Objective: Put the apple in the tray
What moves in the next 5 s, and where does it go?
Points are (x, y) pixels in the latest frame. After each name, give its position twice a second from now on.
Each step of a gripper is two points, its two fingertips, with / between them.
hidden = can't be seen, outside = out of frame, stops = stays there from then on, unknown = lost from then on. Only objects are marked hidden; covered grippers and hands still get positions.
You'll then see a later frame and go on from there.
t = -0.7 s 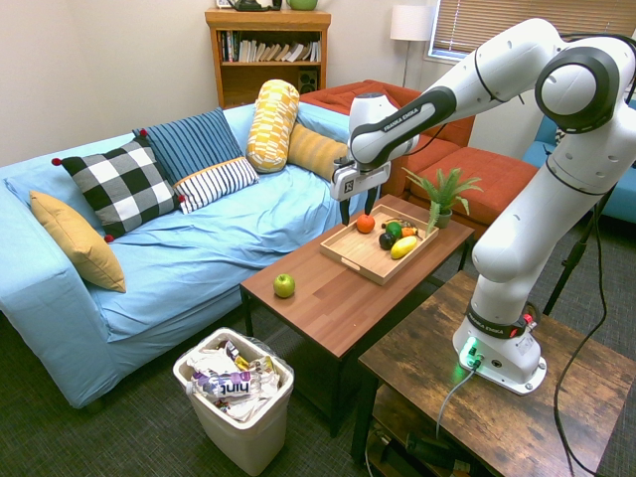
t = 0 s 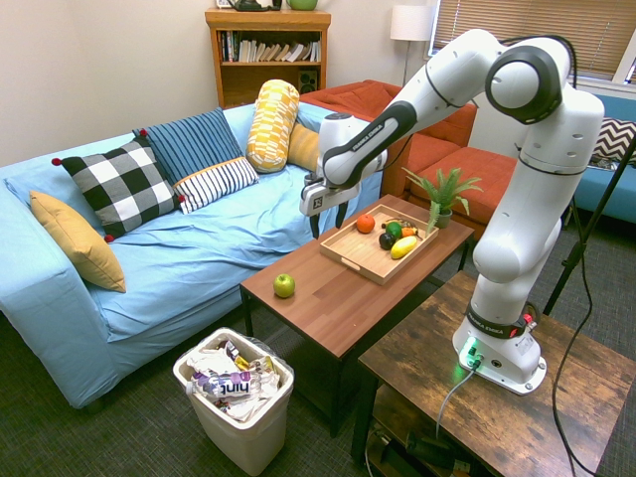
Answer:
green apple: (284, 286) (284, 286) (284, 286) (284, 286) (287, 275) (306, 245) (334, 226) (350, 226) (348, 239) stops
robot gripper: (316, 237)/(338, 228) (302, 257)/(324, 247) (288, 277)/(309, 266) (275, 295)/(296, 283) (278, 283)/(297, 273) (297, 252)/(316, 243) (325, 232)/(343, 223) (341, 232)/(359, 224) (339, 245)/(358, 238) (340, 247)/(359, 242) (341, 247)/(361, 243)

